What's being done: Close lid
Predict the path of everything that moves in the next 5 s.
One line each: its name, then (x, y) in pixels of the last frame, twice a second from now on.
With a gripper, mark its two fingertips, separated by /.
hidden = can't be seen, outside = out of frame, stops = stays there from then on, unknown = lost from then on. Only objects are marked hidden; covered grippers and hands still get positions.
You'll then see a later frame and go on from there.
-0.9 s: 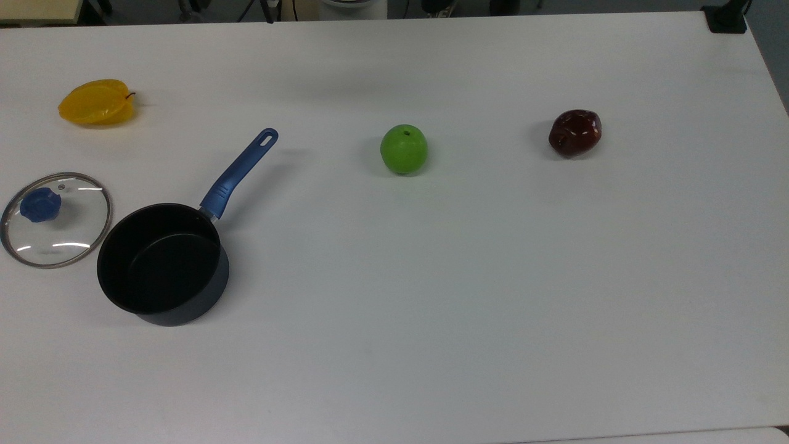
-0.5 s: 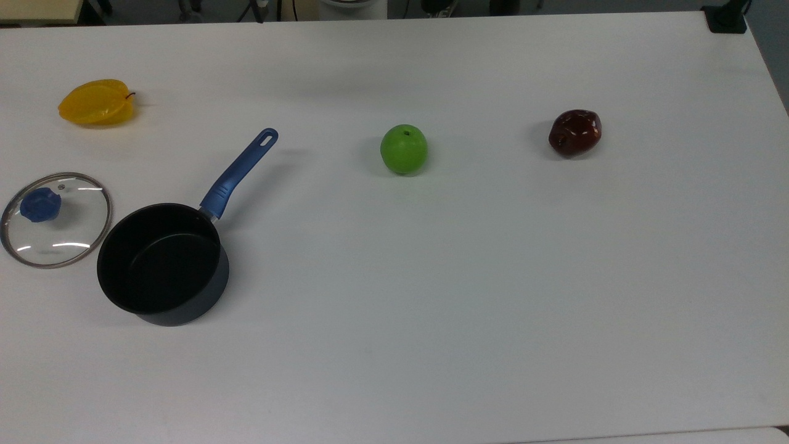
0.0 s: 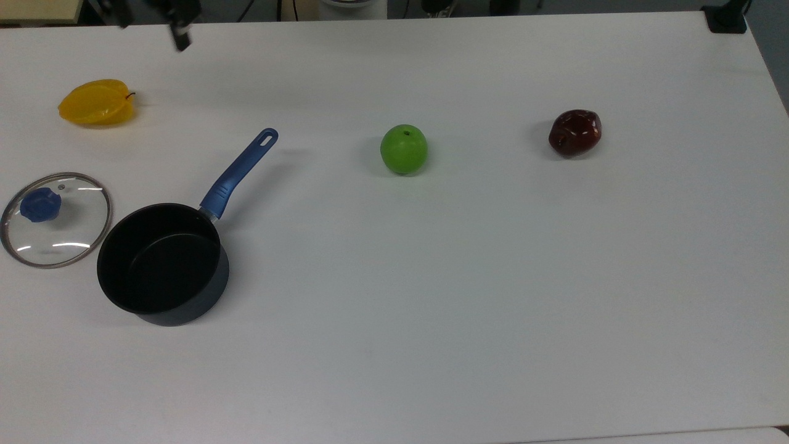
glass lid with blue knob: (55, 220) (55, 220) (55, 220) (55, 220) (55, 220) (55, 220) (55, 220) (40, 218) (40, 220) (103, 245) (150, 257)
gripper: (123, 29)/(175, 51) (47, 106)/(86, 136) (17, 159)/(46, 190) (13, 173)/(43, 205) (11, 179)/(42, 211) (26, 192)/(59, 223) (31, 202)/(54, 224) (18, 200)/(41, 222) (10, 198)/(34, 220) (74, 225)/(104, 246) (129, 239)/(163, 260)

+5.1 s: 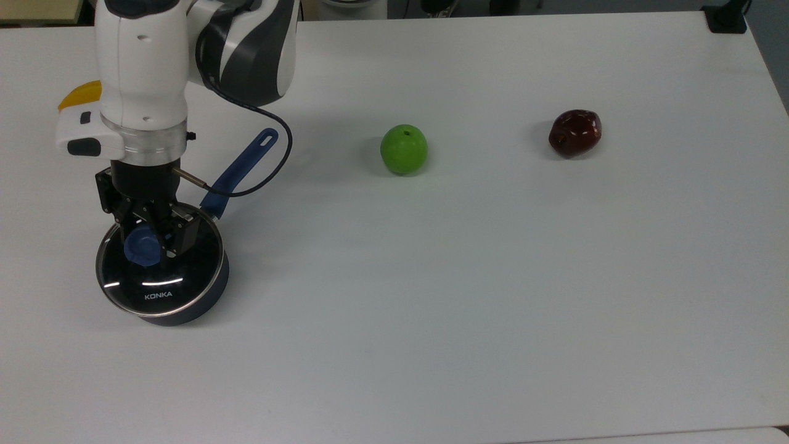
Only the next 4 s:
glass lid with blue knob: (159, 259) (159, 260) (156, 258) (141, 245) (127, 224) (146, 227) (148, 237) stops
saucepan with blue handle: (173, 252) (173, 252) (171, 250) (166, 240) stops
gripper: (131, 240)/(166, 261) (132, 241)/(166, 262) (129, 240)/(163, 260) (113, 228)/(145, 250) (99, 203)/(130, 225) (120, 206)/(151, 227) (122, 217)/(152, 237) (118, 214)/(157, 239) (148, 156)/(196, 183)

